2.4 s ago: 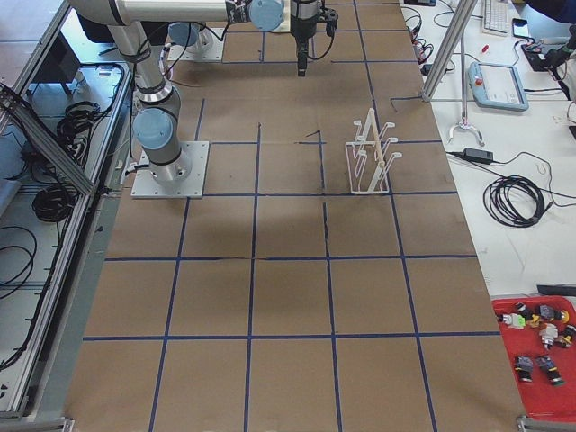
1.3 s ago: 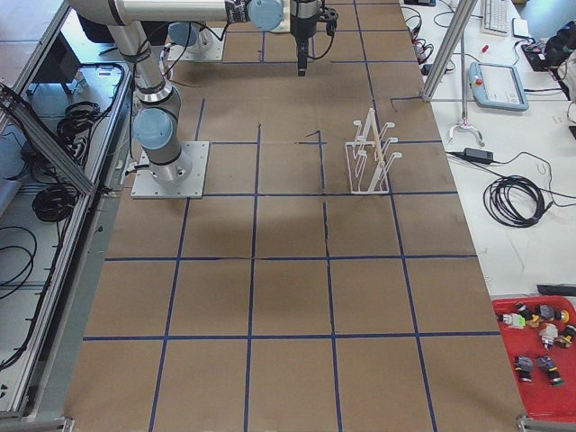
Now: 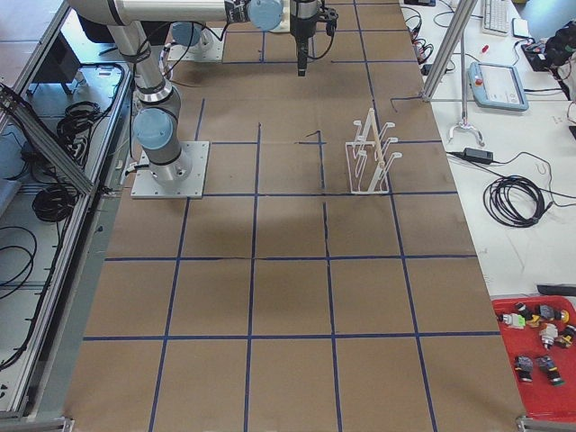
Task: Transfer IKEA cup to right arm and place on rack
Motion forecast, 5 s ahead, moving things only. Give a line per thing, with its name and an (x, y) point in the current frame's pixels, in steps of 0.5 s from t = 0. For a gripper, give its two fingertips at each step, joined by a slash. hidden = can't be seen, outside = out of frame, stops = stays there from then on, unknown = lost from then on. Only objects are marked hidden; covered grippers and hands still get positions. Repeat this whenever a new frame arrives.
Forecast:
robot's left gripper: outside outside outside outside (306, 5)/(308, 15) (306, 11)/(307, 21) (304, 14)/(305, 23) (302, 19)/(302, 22) (304, 11)/(304, 11) outside outside
robot's right gripper: (302, 58)/(302, 76) (302, 58)/(302, 76) (302, 58)/(302, 76) (302, 58)/(301, 76) (302, 58)/(302, 76) (302, 58)/(301, 76) (302, 58)/(301, 76) (302, 58)/(301, 76) (302, 58)/(302, 76) (317, 51)/(317, 70) (334, 40)/(331, 62)

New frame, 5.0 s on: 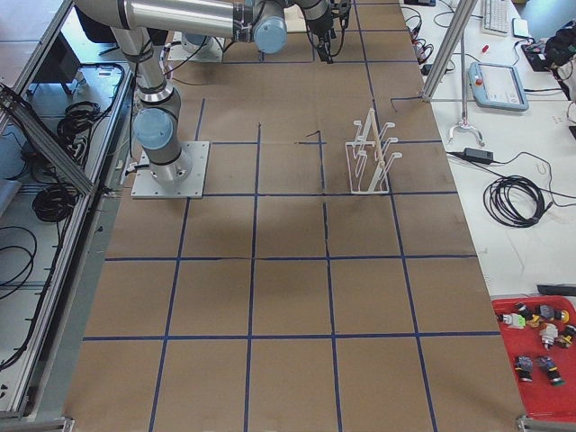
white cup: hidden hidden hidden (355, 7) (343, 14) (331, 22) (326, 27) stops
robot's left gripper: outside outside outside (348, 4)/(347, 4) (332, 15)/(331, 15) (319, 23)/(318, 23) stops
robot's right gripper: (334, 40)/(331, 62) (342, 30)/(335, 56) (342, 19)/(331, 46) (337, 23)/(326, 49) (336, 28)/(324, 52) (334, 31)/(320, 52) (334, 29)/(319, 49) (335, 25)/(320, 45) (338, 24)/(323, 44) (339, 23)/(325, 43) (338, 26)/(328, 40)

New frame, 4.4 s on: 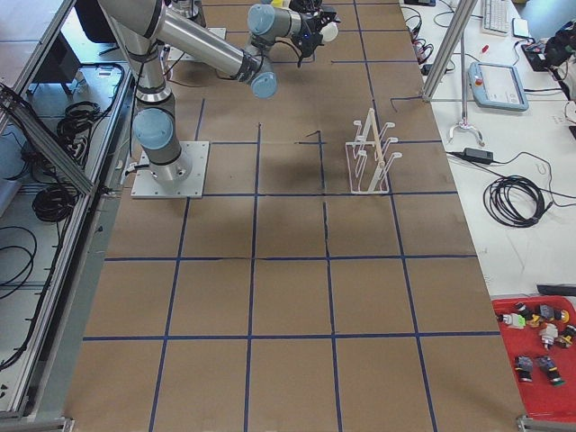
white cup: (327, 28) (327, 27) (328, 27) (330, 26) (344, 35) (359, 48) (376, 76) (384, 90) (390, 99) (396, 109) (395, 118)
robot's left gripper: (317, 24)/(316, 24) (317, 23)/(316, 23) (320, 22)/(314, 22) (326, 17)/(306, 18) (338, 0)/(319, 3) outside outside/(339, 9) outside outside outside outside
robot's right gripper: (339, 23)/(325, 43) (338, 26)/(328, 41) (338, 25)/(328, 39) (341, 23)/(331, 38) (355, 27)/(346, 44) (369, 41)/(364, 61) (384, 69)/(383, 88) (403, 86)/(405, 102) (411, 98)/(415, 113) (408, 100)/(411, 114) (403, 106)/(406, 120)

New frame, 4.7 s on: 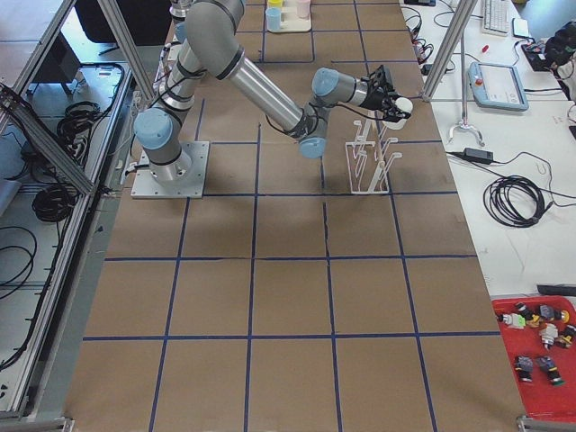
white cup: (398, 112) (394, 121) (389, 129) (387, 134) stops
robot's left gripper: outside outside outside outside/(277, 2) (278, 5)/(277, 14) (278, 13)/(277, 22) (277, 15)/(277, 24) (277, 17)/(278, 23) (277, 14)/(277, 14) outside outside
robot's right gripper: (406, 102)/(410, 116) (401, 107)/(404, 123) (401, 101)/(406, 121) (400, 92)/(405, 113) (388, 86)/(392, 107) (367, 76)/(369, 97) (342, 70)/(341, 90) (316, 61)/(314, 80) (308, 53)/(307, 71) stops

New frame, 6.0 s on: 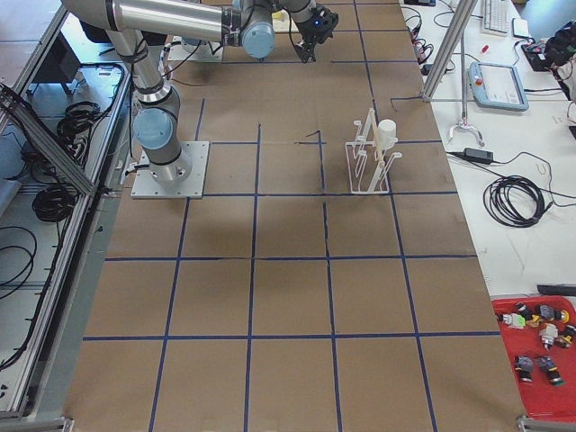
light blue cup: hidden hidden (347, 4) (336, 14) (333, 16) (330, 18) stops
robot's left gripper: outside outside outside (328, 11)/(328, 11) (318, 18)/(318, 18) stops
robot's right gripper: (330, 39)/(314, 60) (336, 31)/(318, 52) (336, 22)/(318, 40) (336, 12)/(319, 30) (335, 16)/(316, 32) (334, 20)/(315, 35) (331, 21)/(312, 35) (336, 19)/(316, 33) (339, 18)/(320, 33) (340, 18)/(322, 32) (338, 18)/(324, 29)

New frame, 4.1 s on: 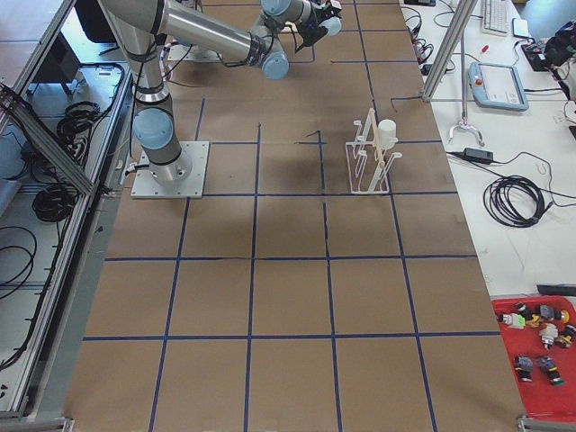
light blue cup: (329, 22) (329, 22) (329, 21) (328, 20) (328, 20) (329, 22) (342, 32) (359, 47) (378, 72) (396, 99) (413, 123)
robot's left gripper: (321, 17)/(320, 17) (321, 17)/(320, 17) (321, 16)/(320, 16) (325, 14)/(317, 15) (327, 12)/(312, 12) (332, 2)/(315, 3) outside outside outside outside outside
robot's right gripper: (340, 19)/(321, 33) (340, 18)/(322, 32) (337, 17)/(323, 28) (336, 15)/(322, 26) (336, 15)/(322, 26) (337, 16)/(323, 27) (350, 26)/(335, 37) (368, 39)/(355, 55) (380, 62)/(374, 83) (402, 88)/(402, 107) (424, 115)/(427, 132)

